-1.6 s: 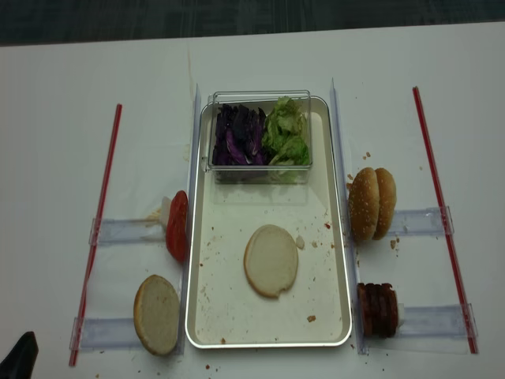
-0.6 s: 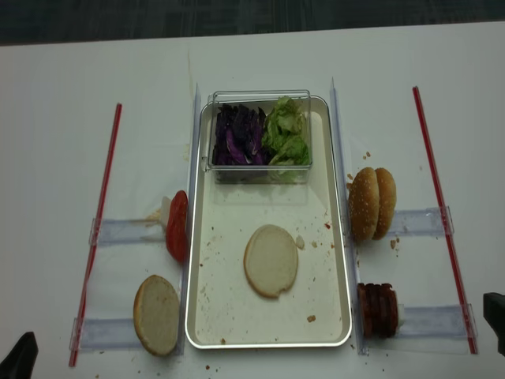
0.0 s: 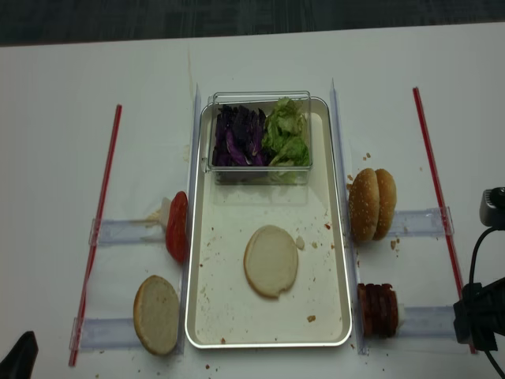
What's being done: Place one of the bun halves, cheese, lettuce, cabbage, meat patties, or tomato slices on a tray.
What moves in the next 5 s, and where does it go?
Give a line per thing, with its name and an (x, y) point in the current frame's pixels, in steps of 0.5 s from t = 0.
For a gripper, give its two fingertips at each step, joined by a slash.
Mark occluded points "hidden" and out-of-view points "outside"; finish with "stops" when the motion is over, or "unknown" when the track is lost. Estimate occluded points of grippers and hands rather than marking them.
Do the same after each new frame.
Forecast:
right gripper: (461, 343)/(503, 347) (441, 258)/(491, 259) (422, 173)/(477, 171) (419, 123)/(471, 123) (399, 117)/(450, 118) (352, 117)/(399, 113) (297, 119)/(338, 108) (268, 120)/(306, 107) (270, 132)/(299, 119) (274, 145)/(290, 135) (279, 140)/(285, 136)

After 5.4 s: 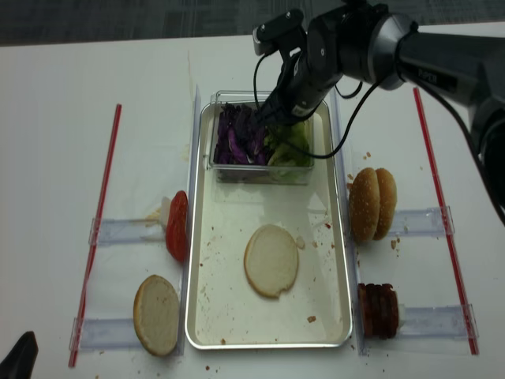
green lettuce leaf: (287, 125) (287, 99) (300, 111) (324, 149) (331, 160) (339, 170) (339, 199) (333, 235) (316, 241) (298, 246) (286, 252)
right gripper: (279, 129)/(285, 126) (282, 92)/(288, 89) (295, 99)/(301, 95) (319, 135)/(326, 132) (327, 146)/(333, 142) (335, 156)/(341, 153) (334, 186)/(341, 183) (328, 220)/(335, 217) (310, 227)/(317, 224) (291, 233)/(298, 230) (277, 240)/(283, 236)

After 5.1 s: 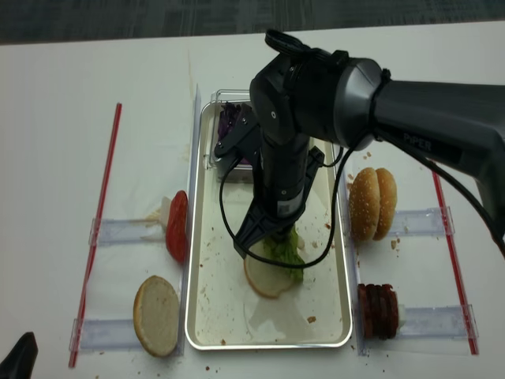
right gripper: (275, 242)/(282, 238) (270, 248)/(276, 244) (265, 256)/(279, 242) (255, 276)/(295, 225) (248, 261)/(291, 210) (235, 221)/(284, 164) (302, 154)/(352, 120) (363, 106)/(416, 93) (392, 99)/(447, 91) (412, 93)/(468, 89) (423, 108)/(485, 103)

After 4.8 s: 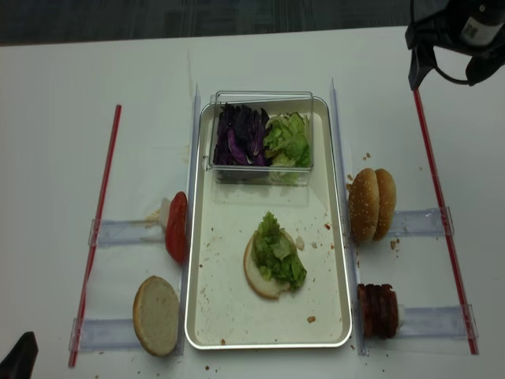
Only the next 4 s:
right gripper: (413, 90)/(470, 85) (438, 148)/(501, 145) (459, 248)/(503, 248) (488, 315)/(503, 315) (503, 347)/(503, 347) outside outside outside outside

